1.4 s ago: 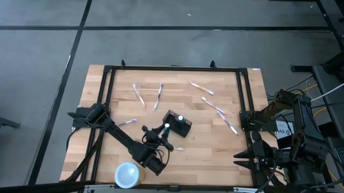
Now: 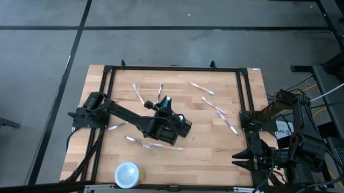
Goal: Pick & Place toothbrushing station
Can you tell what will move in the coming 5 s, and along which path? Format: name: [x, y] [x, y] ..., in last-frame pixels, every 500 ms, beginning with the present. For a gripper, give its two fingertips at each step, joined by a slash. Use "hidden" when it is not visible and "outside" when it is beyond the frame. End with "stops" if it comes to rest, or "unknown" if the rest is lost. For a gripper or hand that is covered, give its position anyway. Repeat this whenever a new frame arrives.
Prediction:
blue mouthwash bottle: [166, 104] [181, 115] [196, 126] [201, 131] [191, 127] [182, 123] [176, 122] [177, 125] [178, 128] stops
robot's left gripper: [167, 97]/[170, 98] [176, 104]/[180, 106] [208, 120]/[209, 124] [210, 131]/[211, 135] [182, 114]/[185, 116] [182, 114]/[185, 116] [173, 114]/[176, 116] [174, 116]/[177, 117] [173, 116]/[179, 119] [168, 111]/[173, 115] [146, 116]/[149, 120]

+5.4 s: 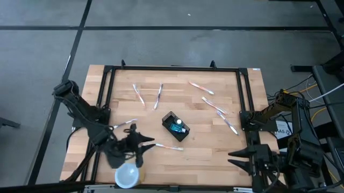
robot's left gripper: [155, 139]/[156, 143] [150, 140]/[151, 144] [154, 150]/[153, 155] [154, 148]/[153, 153] [155, 147]/[154, 152] [152, 148]/[151, 151] [154, 150]/[154, 150] [150, 147]/[148, 153] [149, 148]/[147, 154] [149, 148]/[148, 154] [152, 149]/[151, 149]
robot's right gripper: [228, 160]/[228, 154] [228, 159]/[228, 154] [229, 160]/[229, 154] [232, 162]/[232, 156] [233, 163]/[233, 157] [235, 164]/[234, 158] [237, 164]/[236, 158] stops

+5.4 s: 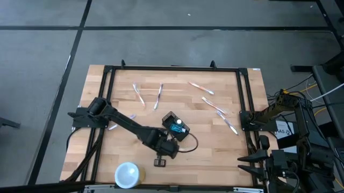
purple and white toothbrush: hidden hidden hidden hidden hidden [157, 110] [167, 109] [173, 109] stops
robot's left gripper: [166, 150]/[166, 150] [188, 128]/[188, 128] [184, 108]/[184, 108] [168, 106]/[168, 106] [152, 106]/[152, 106] [153, 102]/[153, 102] [173, 99]/[173, 99] [180, 103]/[180, 103] [179, 104]/[179, 104] [173, 103]/[173, 103] [174, 102]/[175, 102]

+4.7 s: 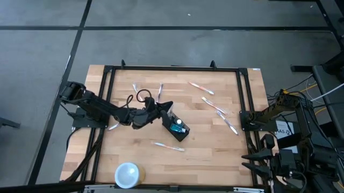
dark purple and white toothbrush: [159, 97] [159, 97] [159, 97] [159, 97] [159, 97] [159, 97] [159, 97] [159, 97] [160, 99] [165, 102] [170, 104]
robot's left gripper: [173, 102]/[173, 102] [173, 101]/[175, 103] [174, 99]/[178, 102] [160, 90]/[165, 92] [150, 97]/[155, 99] [151, 108]/[156, 110] [152, 109]/[157, 112] [158, 110]/[158, 110] [163, 106]/[163, 106] [167, 99]/[167, 99] [170, 101]/[170, 101]

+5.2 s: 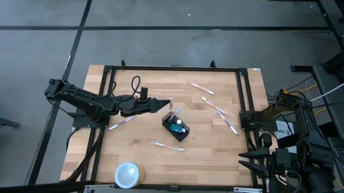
dark purple and white toothbrush: [171, 105] [172, 107] [173, 109] [172, 112] stops
robot's left gripper: [170, 101]/[170, 101] [172, 102]/[172, 102] [175, 105]/[175, 105] [174, 107]/[174, 107] [172, 105]/[172, 105] [174, 109]/[175, 109] [162, 105]/[167, 107] [129, 111]/[133, 114] [131, 117]/[133, 121] [132, 114]/[135, 117] [133, 112]/[136, 115]
robot's right gripper: [238, 161]/[238, 155] [238, 161]/[238, 155] [238, 161]/[238, 155] [238, 161]/[238, 155] [238, 161]/[238, 155] [238, 161]/[238, 155] [238, 162]/[238, 156] [238, 163]/[238, 156] [237, 165]/[237, 159] stops

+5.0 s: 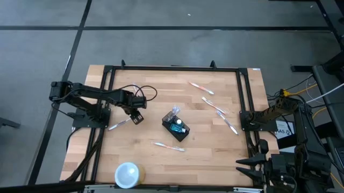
grey and white toothbrush: [122, 122] [123, 123] [133, 124] [155, 115] [164, 107] [166, 110] [168, 112] stops
robot's left gripper: [133, 112]/[136, 115] [135, 115]/[138, 118] [144, 116]/[144, 116] [162, 101]/[162, 101] [164, 98]/[164, 98] [170, 102]/[170, 102] [168, 104]/[168, 104] [165, 111]/[166, 111] [162, 107]/[166, 112] [164, 138]/[165, 144] [147, 115]/[152, 118]

